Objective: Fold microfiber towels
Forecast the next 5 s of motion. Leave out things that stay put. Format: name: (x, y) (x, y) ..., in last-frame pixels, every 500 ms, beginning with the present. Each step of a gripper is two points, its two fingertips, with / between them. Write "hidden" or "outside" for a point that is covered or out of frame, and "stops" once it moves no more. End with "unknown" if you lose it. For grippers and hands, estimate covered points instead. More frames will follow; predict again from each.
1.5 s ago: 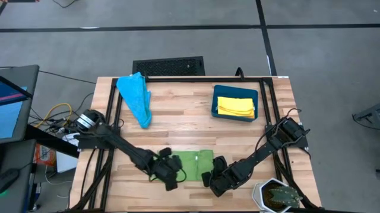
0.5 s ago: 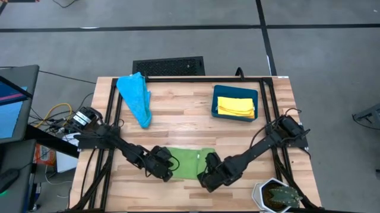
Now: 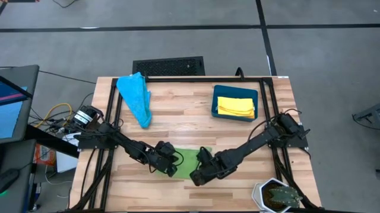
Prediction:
robot's left gripper: (179, 159)/(179, 159) (179, 158)/(179, 158) (186, 162)/(186, 162) (200, 176)/(200, 176) (195, 179)/(195, 179) (190, 181)/(190, 181) (196, 183)/(196, 183) (196, 184)/(196, 184) (196, 183)/(196, 183) (196, 183)/(196, 183) (203, 179)/(203, 179)
robot's right gripper: (202, 169)/(202, 168) (193, 168)/(193, 168) (194, 171)/(195, 170) (197, 174)/(197, 174) (197, 176)/(198, 175) (198, 178)/(198, 177) (197, 178)/(198, 178) (193, 176)/(194, 174) (192, 174)/(197, 168) (214, 168)/(219, 162) (225, 179)/(229, 175)

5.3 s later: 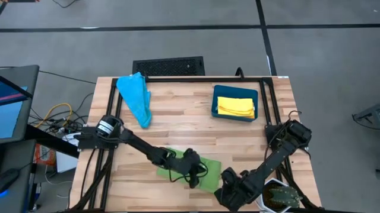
green microfiber towel: (190, 170) (189, 169) (186, 168) (185, 167) (184, 165) (182, 162) (181, 161) (177, 158) stops
robot's left gripper: (205, 171)/(205, 171) (186, 156)/(186, 156) (175, 162)/(175, 162) (175, 164)/(175, 164) (175, 164)/(175, 164) (174, 163)/(174, 163) (174, 163)/(174, 163) (182, 163)/(182, 163) (197, 159)/(197, 159) (191, 153)/(191, 153) (195, 152)/(195, 152)
robot's right gripper: (226, 188)/(230, 185) (213, 177)/(217, 174) (202, 172)/(205, 170) (202, 183)/(205, 180) (195, 180)/(198, 176) (199, 179)/(202, 175) (195, 177)/(198, 174) (196, 170)/(199, 167) (202, 168)/(205, 165) (203, 165)/(207, 163) (203, 166)/(212, 163)

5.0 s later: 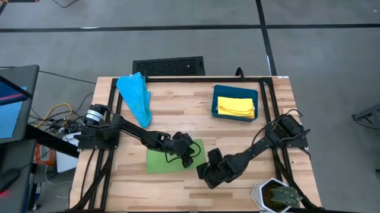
robot's left gripper: (195, 152)/(195, 152) (191, 166)/(191, 166) (194, 168)/(194, 168) (191, 169)/(191, 169) (191, 168)/(191, 168) (191, 168)/(191, 168) (182, 159)/(182, 159) (181, 162)/(181, 162) (185, 158)/(185, 158) (191, 158)/(191, 158) (173, 154)/(173, 154)
robot's right gripper: (203, 166)/(212, 163) (208, 165)/(216, 162) (207, 163)/(215, 160) (202, 168)/(209, 165) (199, 169)/(206, 166) (203, 168)/(203, 167) (203, 168)/(203, 167) (201, 162)/(201, 162) (198, 160)/(199, 160) (197, 161)/(198, 161) (195, 163)/(195, 162)

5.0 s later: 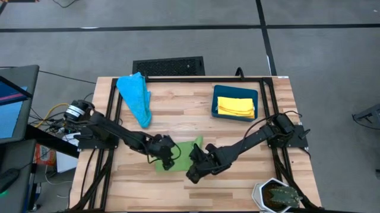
robot's left gripper: (173, 154)/(173, 154) (177, 159)/(177, 159) (180, 153)/(180, 153) (181, 151)/(181, 151) (186, 149)/(186, 149) (186, 151)/(186, 151) (190, 153)/(190, 153) (191, 153)/(191, 153) (186, 149)/(186, 149) (180, 151)/(180, 151) (184, 158)/(184, 158)
robot's right gripper: (195, 163)/(195, 162) (193, 167)/(193, 167) (193, 173)/(193, 172) (189, 172)/(192, 167) (204, 170)/(210, 162) (199, 170)/(206, 164) (193, 165)/(200, 159) (189, 164)/(196, 157) (186, 161)/(192, 154) (195, 160)/(201, 153) (192, 165)/(198, 158)

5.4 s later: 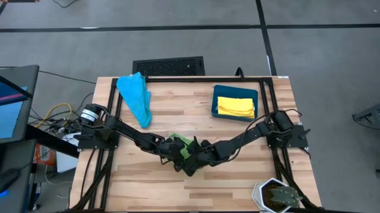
green microfiber towel: (183, 152) (185, 154) (183, 153) (181, 151) (179, 150) (178, 149) (177, 148) (177, 147) stops
robot's left gripper: (184, 158)/(184, 158) (184, 163)/(184, 163) (184, 162)/(184, 162) (176, 160)/(176, 160) (180, 163)/(180, 163) (181, 165)/(181, 165) (177, 158)/(177, 158) (175, 158)/(175, 158) (172, 160)/(172, 160) (174, 155)/(174, 155) (176, 157)/(176, 157)
robot's right gripper: (185, 161)/(191, 154) (196, 169)/(201, 160) (189, 165)/(195, 158) (185, 163)/(190, 156) (181, 161)/(187, 153) (187, 153)/(192, 145) (183, 141)/(189, 134) (182, 144)/(188, 137) (185, 141)/(190, 134) (183, 145)/(189, 137) (181, 163)/(186, 155)

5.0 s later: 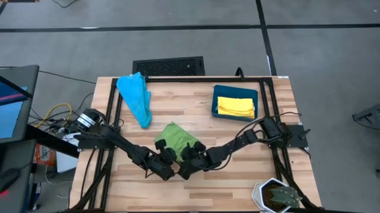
green microfiber towel: (177, 144) (181, 144) (181, 144) (182, 144) (182, 143) (183, 141) stops
robot's left gripper: (176, 157)/(176, 157) (177, 155)/(177, 155) (179, 146)/(179, 148) (179, 139)/(179, 144) (189, 150)/(189, 150) (191, 152)/(191, 152) (188, 158)/(188, 158) (190, 156)/(190, 156) (186, 152)/(186, 152) (178, 151)/(178, 151) (181, 146)/(181, 146)
robot's right gripper: (181, 163)/(186, 155) (187, 157)/(192, 149) (212, 127)/(218, 118) (194, 125)/(197, 119) (195, 139)/(195, 137) (196, 134)/(196, 133) (197, 133)/(198, 132) (196, 133)/(197, 129) (195, 139)/(195, 135) (196, 140)/(196, 137) (190, 130)/(190, 126)

